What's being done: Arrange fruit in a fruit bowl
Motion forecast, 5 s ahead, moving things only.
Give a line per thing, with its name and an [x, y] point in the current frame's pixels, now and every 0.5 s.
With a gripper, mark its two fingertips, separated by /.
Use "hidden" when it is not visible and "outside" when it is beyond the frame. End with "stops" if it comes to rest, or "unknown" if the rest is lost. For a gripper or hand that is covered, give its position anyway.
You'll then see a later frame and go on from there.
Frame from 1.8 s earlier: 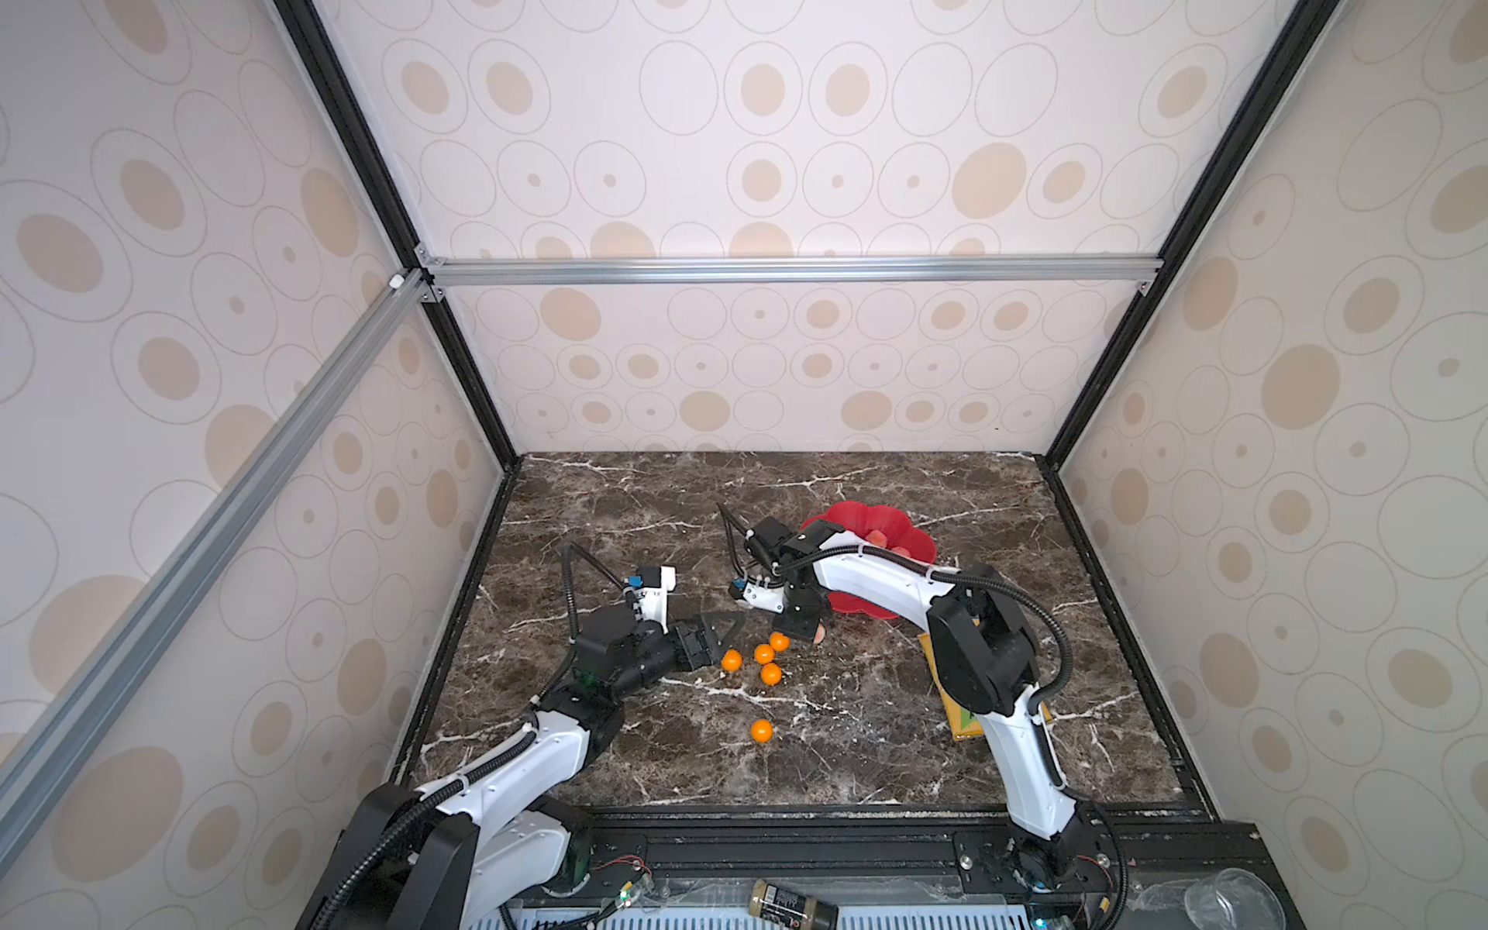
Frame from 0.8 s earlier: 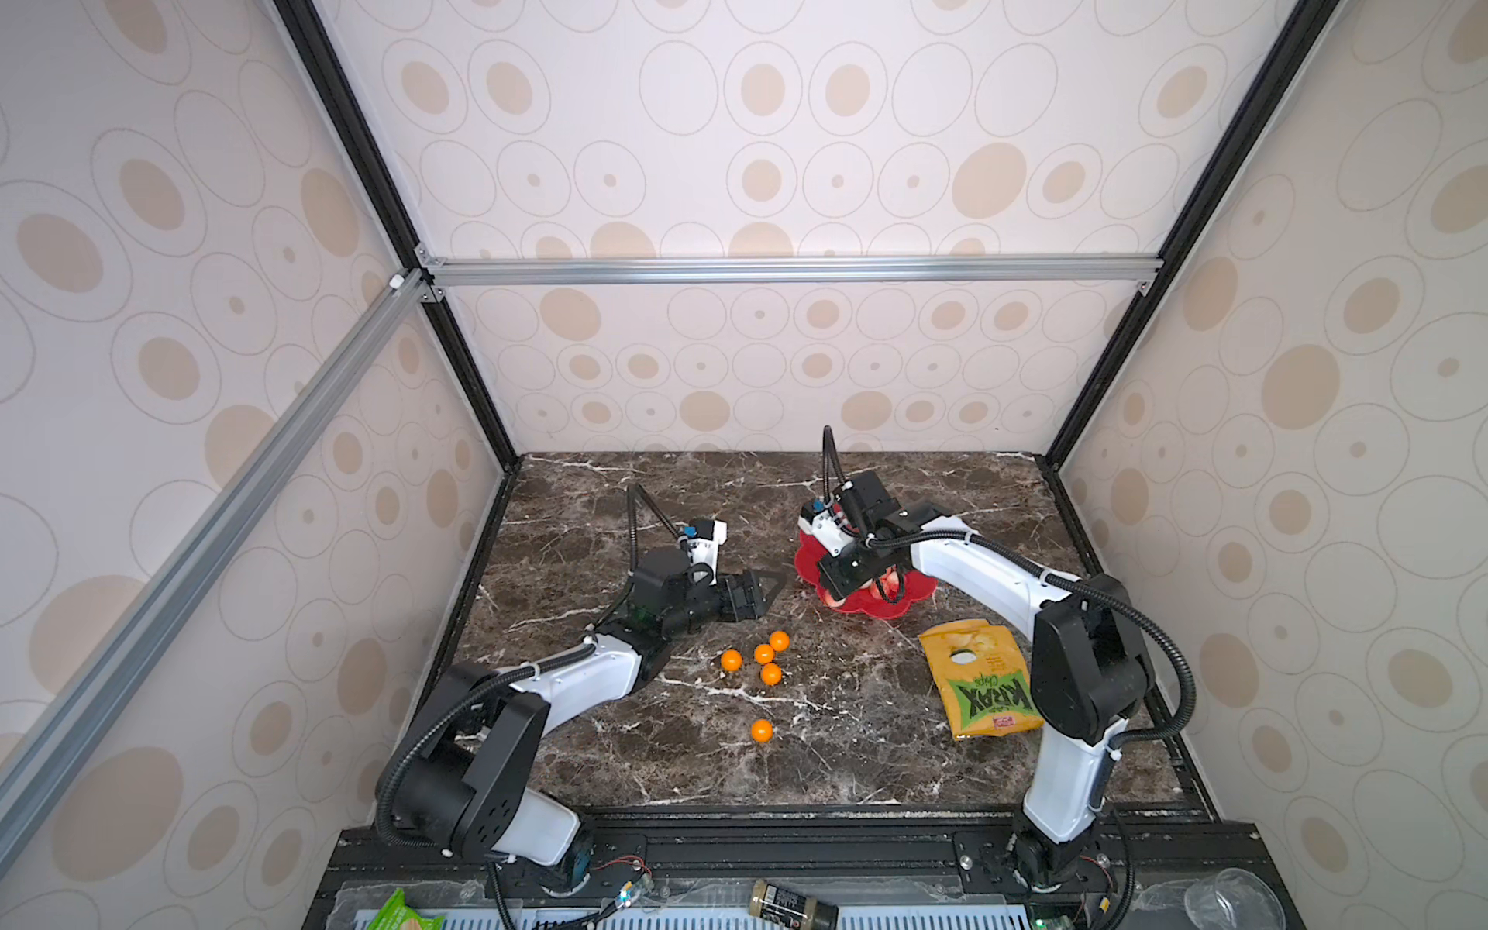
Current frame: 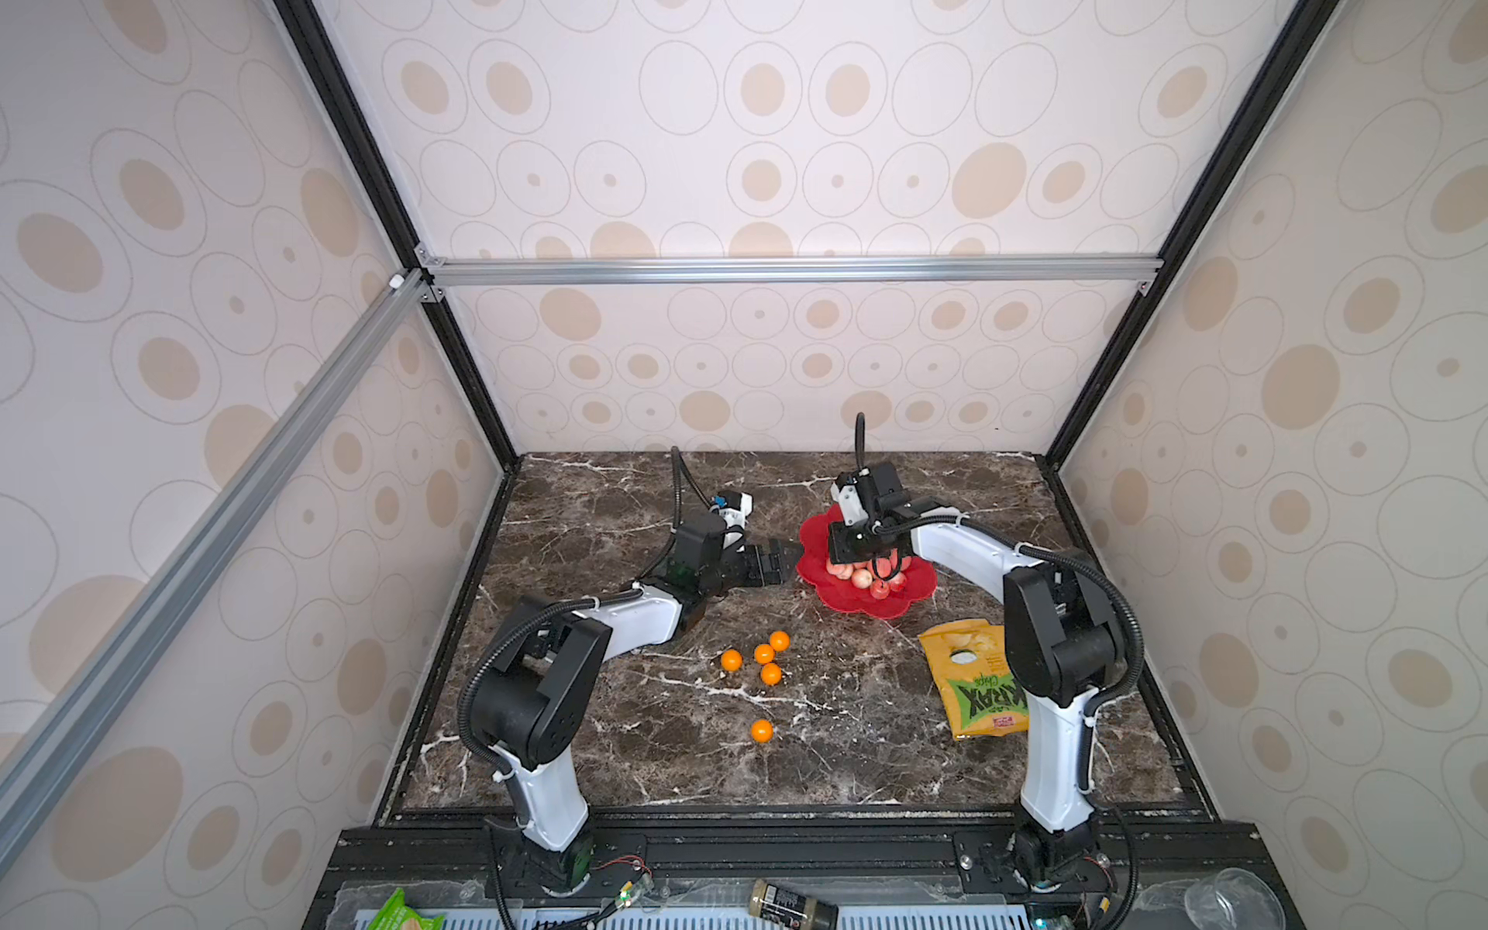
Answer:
left gripper: [800, 572]/[797, 549] [802, 574]/[800, 551] [804, 577]/[802, 553] [804, 576]/[802, 553] [796, 577]/[793, 554] [769, 618]/[767, 594] [746, 653]/[743, 628] [725, 684]/[721, 660] [716, 694]/[711, 668] [711, 701]/[707, 674] [707, 707]/[702, 679]
right gripper: [832, 560]/[853, 556] [829, 556]/[852, 551] [825, 551]/[851, 547] [826, 553]/[852, 548] [835, 549]/[861, 546] [839, 585]/[865, 581] [816, 639]/[842, 633] [788, 697]/[814, 691] [765, 723]/[791, 713] [757, 731]/[784, 721] [749, 739]/[777, 728]

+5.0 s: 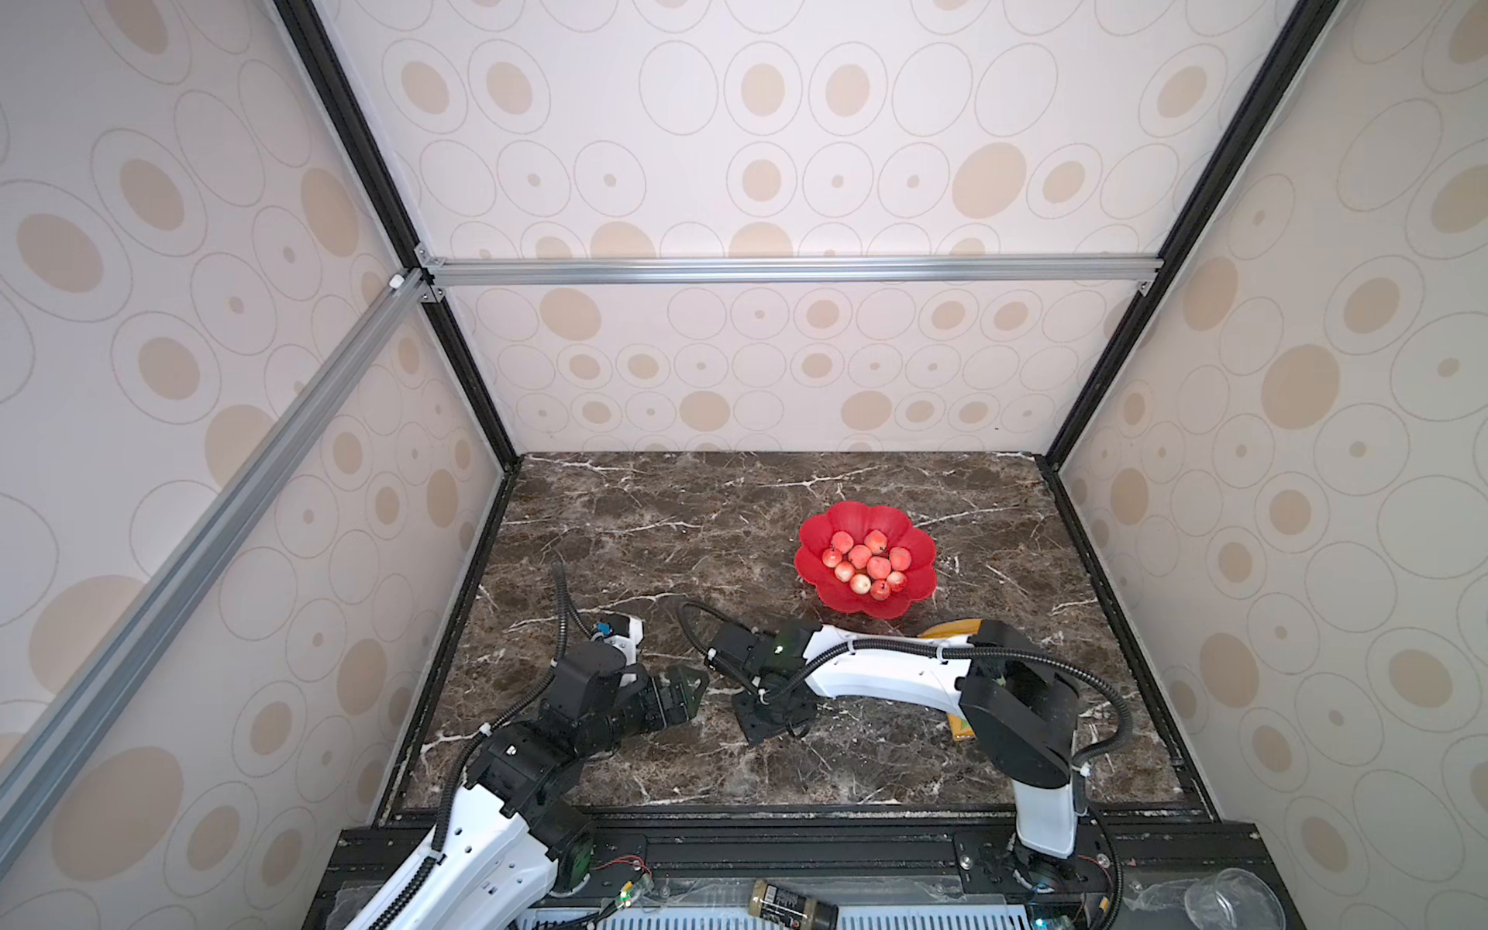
left gripper: [707, 707]/[702, 679] [707, 707]/[702, 679] [707, 707]/[702, 679] [709, 705]/[704, 677] [722, 688]/[718, 662] [742, 656]/[739, 630] [767, 628]/[765, 603] [790, 606]/[787, 583] stops
right gripper: [749, 739]/[777, 728] [750, 741]/[774, 729] [751, 742]/[772, 730] [751, 740]/[772, 728] [766, 723]/[787, 715] [803, 670]/[824, 667] [828, 627]/[849, 625] [842, 593]/[863, 593] [834, 586]/[855, 586] stops

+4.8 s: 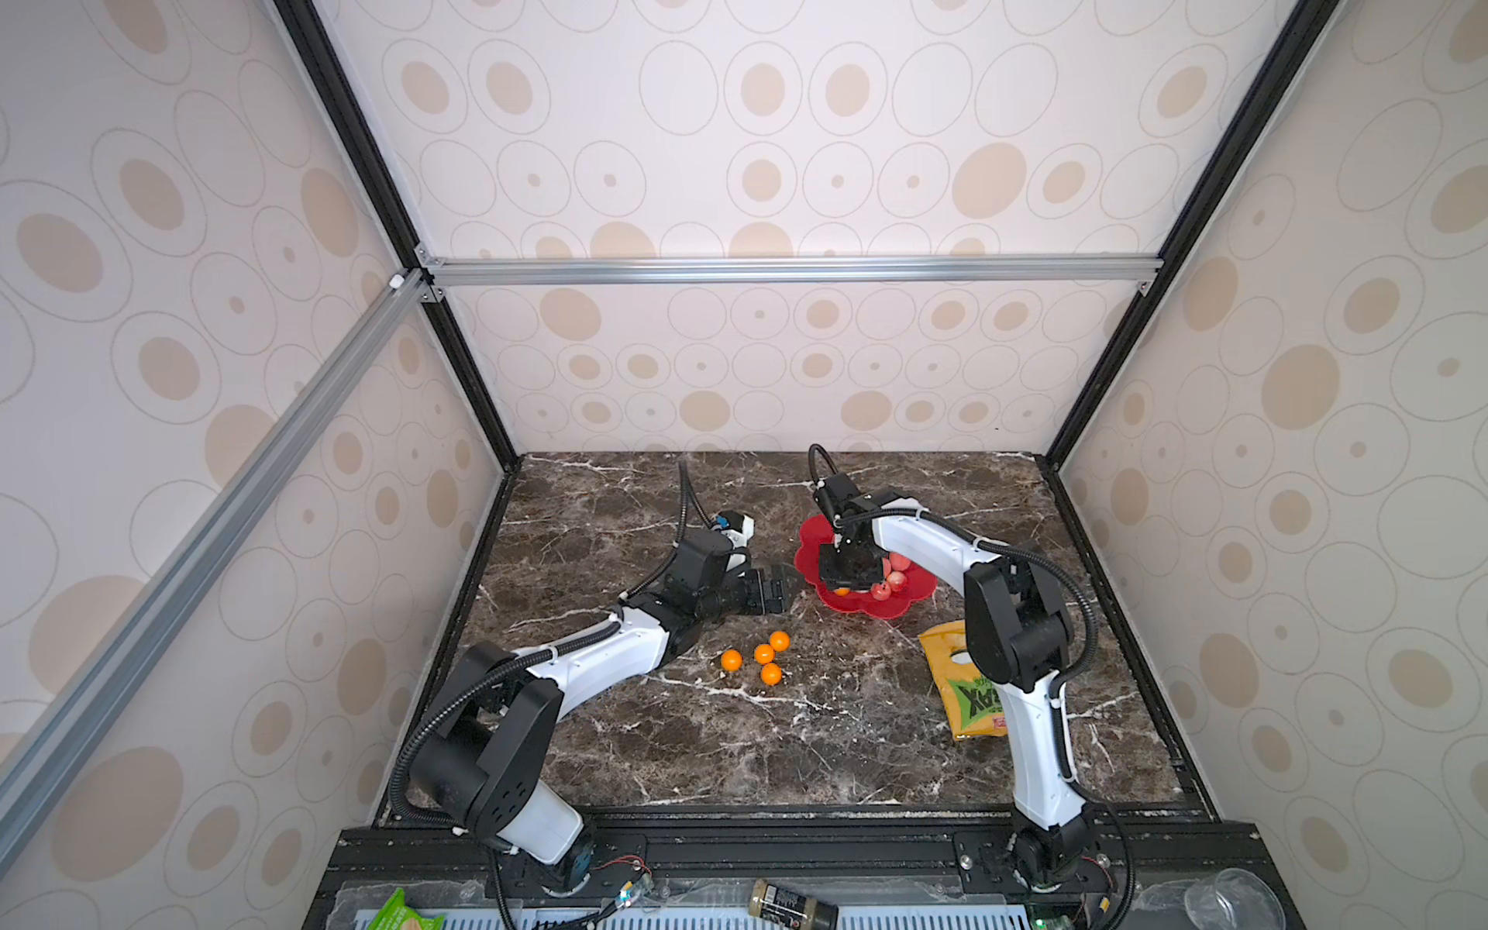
left gripper: [797, 602]/[795, 579] [797, 602]/[795, 579] [790, 602]/[788, 579] [784, 602]/[781, 579] [763, 638]/[760, 614] [742, 674]/[739, 649] [731, 694]/[729, 668] stops
right gripper: [828, 586]/[853, 586] [828, 586]/[856, 586] [834, 584]/[861, 585] [839, 581]/[867, 584] [817, 609]/[845, 610] [795, 637]/[823, 637] [770, 663]/[798, 660] [758, 674]/[786, 672] stops

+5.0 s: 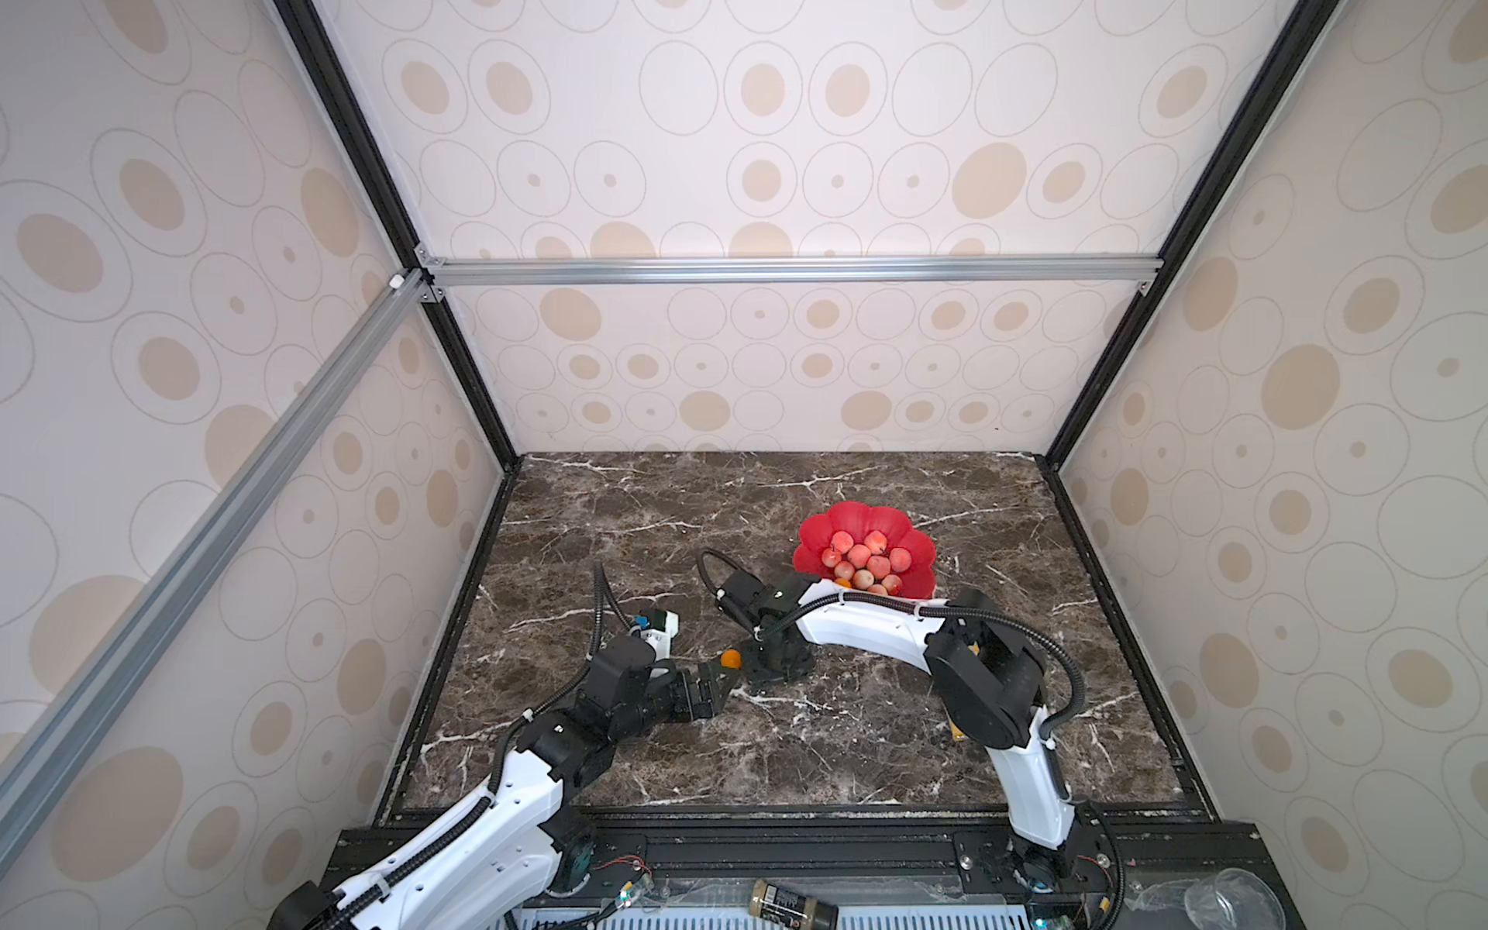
left gripper: [730, 702]/[728, 677] [732, 704]/[730, 679] [740, 692]/[738, 667] [756, 666]/[755, 641] [783, 632]/[783, 607] [806, 612]/[806, 589] [815, 607]/[815, 584] [816, 607]/[816, 584] [816, 607]/[816, 584] [815, 607]/[815, 584] [802, 607]/[802, 584]
right gripper: [758, 677]/[781, 674] [758, 677]/[781, 674] [769, 680]/[792, 677] [794, 664]/[817, 663] [829, 623]/[852, 624] [847, 594]/[868, 597] [846, 592]/[867, 594] stops

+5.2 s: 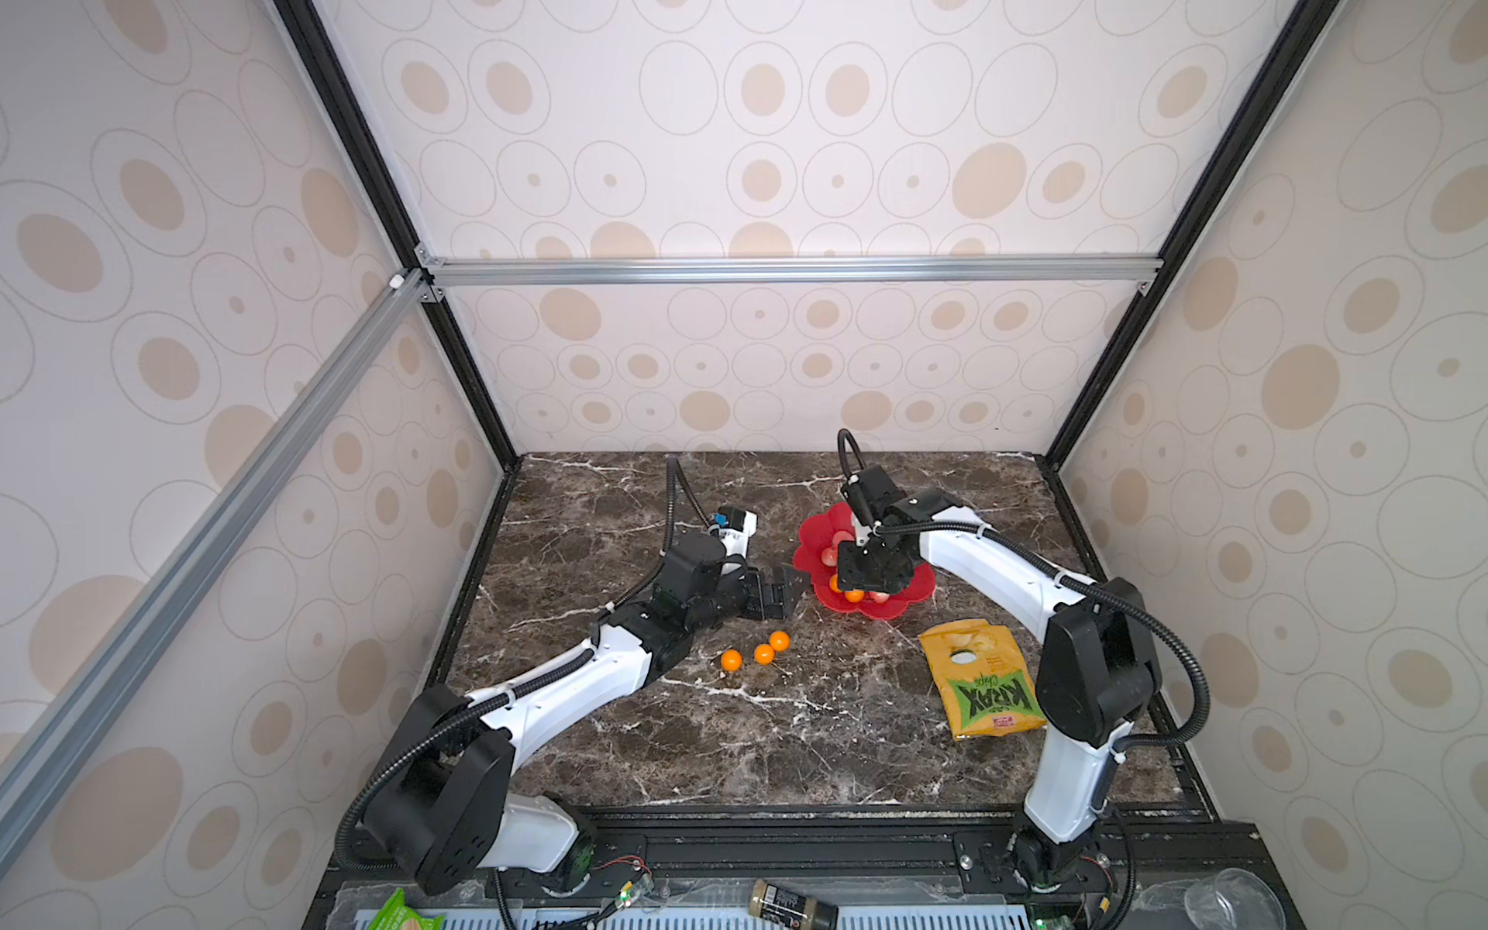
left gripper: [797, 607]/[797, 584] [774, 639]/[774, 614] [736, 659]/[732, 633] [713, 672]/[706, 646] stops
right gripper: [842, 584]/[870, 588] [809, 609]/[837, 611] [759, 629]/[787, 627] [726, 644]/[754, 639] [719, 650]/[748, 645] stops

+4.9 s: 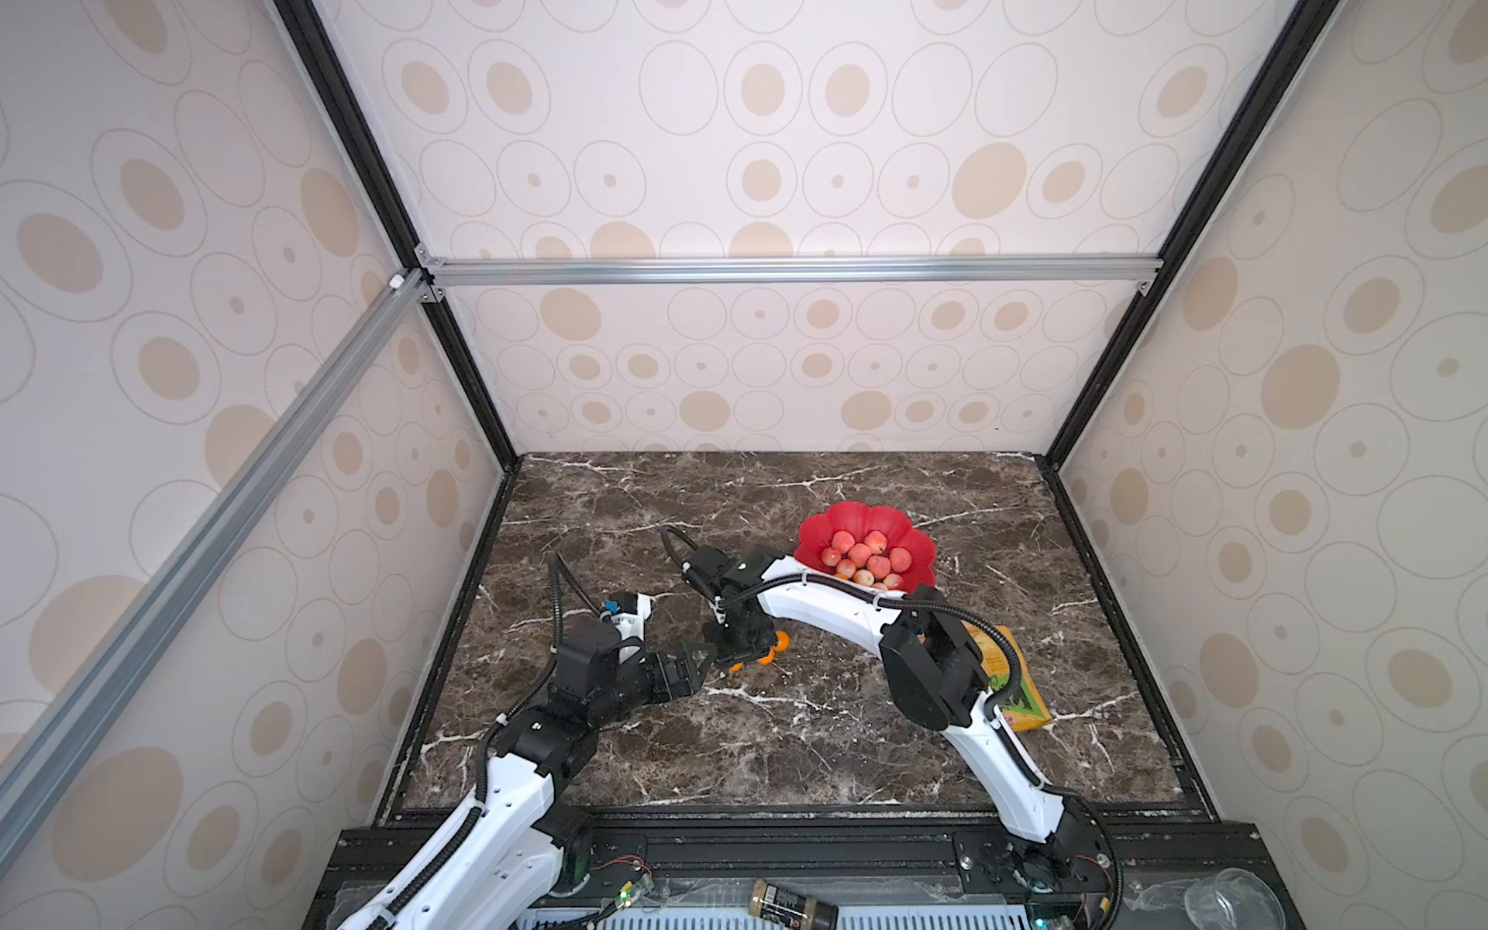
small orange: [732, 660] hidden hidden [860, 598] stops
left gripper: [709, 681]/[702, 658] [714, 658]/[709, 635] [751, 637]/[749, 614] [796, 619]/[795, 596] [824, 619]/[825, 596] [830, 623]/[832, 599] [830, 622]/[832, 599] [830, 621]/[832, 598] [809, 629]/[811, 605] [784, 639]/[785, 614] [758, 649]/[758, 623]
right gripper: [721, 663]/[744, 656] [735, 639]/[758, 635] [793, 611]/[816, 611] [837, 598]/[860, 601] [853, 598]/[876, 600] [855, 597]/[879, 599] [854, 596]/[880, 599] [853, 595]/[881, 598] [835, 601]/[863, 602] [811, 607]/[839, 606] [788, 614]/[816, 611]

